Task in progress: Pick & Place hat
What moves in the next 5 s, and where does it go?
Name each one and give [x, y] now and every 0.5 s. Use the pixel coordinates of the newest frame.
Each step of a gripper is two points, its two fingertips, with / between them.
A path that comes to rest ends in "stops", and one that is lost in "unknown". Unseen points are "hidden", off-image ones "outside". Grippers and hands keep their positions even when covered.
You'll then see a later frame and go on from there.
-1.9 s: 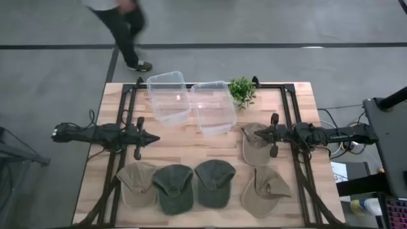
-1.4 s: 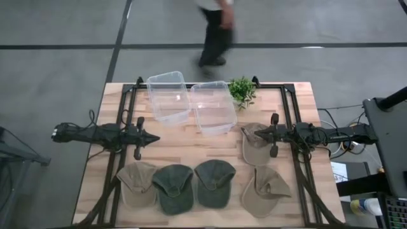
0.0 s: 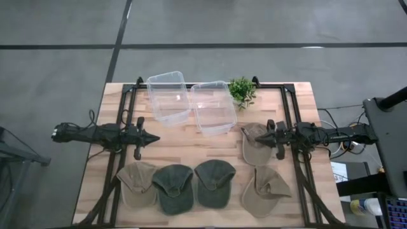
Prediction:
brown baseball cap: [258, 144] [258, 144] [258, 144] [258, 144] [258, 144] [258, 144] [258, 144] [257, 144] [253, 145] [252, 142] [252, 127]
robot's right gripper: [255, 140]/[255, 140] [255, 144]/[255, 144] [253, 144]/[253, 143] [260, 146]/[263, 144] [268, 159]/[273, 156] [270, 163]/[275, 160] [267, 167]/[272, 166] [266, 161]/[271, 160] [266, 158]/[266, 158] [270, 153]/[270, 153] [272, 143]/[272, 143]

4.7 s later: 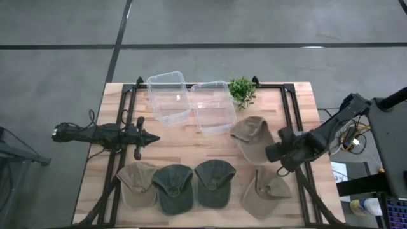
brown baseball cap: [253, 140] [252, 118] [238, 100] [217, 89] [211, 91] [208, 97] [210, 106] [212, 111] stops
robot's right gripper: [272, 149]/[272, 149] [269, 132]/[269, 132] [254, 116]/[255, 116] [234, 102]/[234, 102] [224, 104]/[224, 104] [222, 108]/[223, 108] [221, 111]/[227, 109] [228, 117]/[233, 114] [231, 141]/[234, 136] [238, 169]/[241, 164] [247, 201]/[254, 197]

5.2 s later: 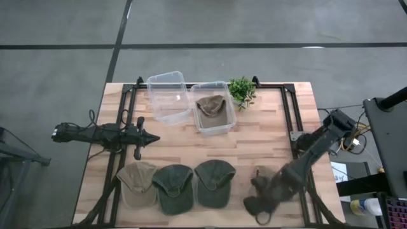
tan baseball cap: [265, 191] [265, 191] [265, 191] [264, 190] [264, 189] [255, 186] [233, 179] [219, 166] [213, 144] [209, 121] [207, 103]
dark green baseball cap: [214, 183] [214, 183] [214, 183] [214, 183] [214, 183] [211, 183] [203, 183] [202, 184] [205, 185] [207, 185] [209, 186]
robot's right gripper: [255, 214]/[263, 210] [268, 227]/[276, 224] outside/[270, 227] [271, 219]/[271, 209] [265, 212]/[264, 206] [258, 204]/[258, 204] [238, 194]/[238, 194] [227, 181]/[226, 181] [219, 161]/[219, 161] [214, 131]/[214, 131] [210, 116]/[210, 116]

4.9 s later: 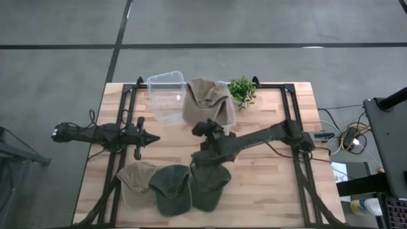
tan baseball cap: [205, 102] [211, 106] [214, 111] stops
dark green baseball cap: [209, 186] [209, 186] [209, 186] [209, 186] [209, 186] [209, 186] [209, 186] [209, 186] [209, 186] [208, 185] [201, 183]
robot's right gripper: [210, 118]/[210, 118] [213, 115]/[211, 113] [221, 121]/[218, 114] [220, 141]/[223, 131] [219, 153]/[221, 143] [220, 153]/[222, 143] [221, 157]/[222, 147] [222, 176]/[226, 166] [220, 196]/[228, 189] [211, 206]/[219, 201] [209, 198]/[212, 196]

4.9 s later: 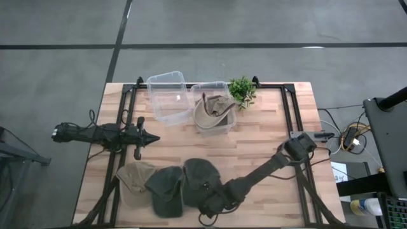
dark green baseball cap: [201, 183] [200, 183] [200, 183] [200, 183] [193, 183] [189, 175] [189, 153] [180, 118] [168, 95] [166, 96] [169, 105]
dark green baseball cap: [165, 191] [163, 191] [163, 191] [163, 191] [160, 195] [159, 198] [162, 199] stops
robot's right gripper: [208, 199]/[214, 196] [217, 190]/[217, 190] [217, 196]/[220, 194] [210, 196]/[215, 192] [205, 195]/[208, 192] [208, 188]/[208, 188] [212, 167]/[212, 167] [198, 128]/[198, 128] [189, 101]/[189, 101] [196, 102]/[197, 102] [203, 103]/[203, 103]

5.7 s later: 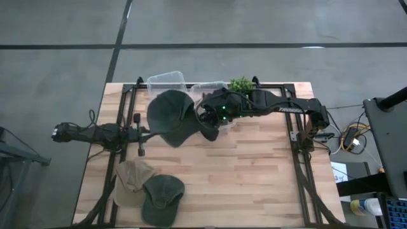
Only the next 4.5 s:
dark green baseball cap: [173, 118] [170, 113] [168, 104] [167, 93] [159, 85] [158, 84] [158, 84] [154, 82] [147, 79] [155, 87]
robot's left gripper: [159, 133]/[159, 133] [159, 133]/[159, 133] [157, 127]/[157, 127] [149, 115]/[149, 121] [153, 110]/[155, 116] [155, 109]/[156, 112] [154, 107]/[154, 107] [149, 101]/[149, 101] [148, 101]/[148, 101] [154, 106]/[154, 106]
robot's right gripper: [198, 119]/[198, 118] [196, 117]/[197, 116] [194, 113]/[194, 113] [192, 100]/[192, 100] [183, 95]/[183, 95] [182, 98]/[182, 97] [185, 103]/[187, 100] [197, 106]/[202, 98] [200, 115]/[204, 106] [202, 117]/[206, 107]

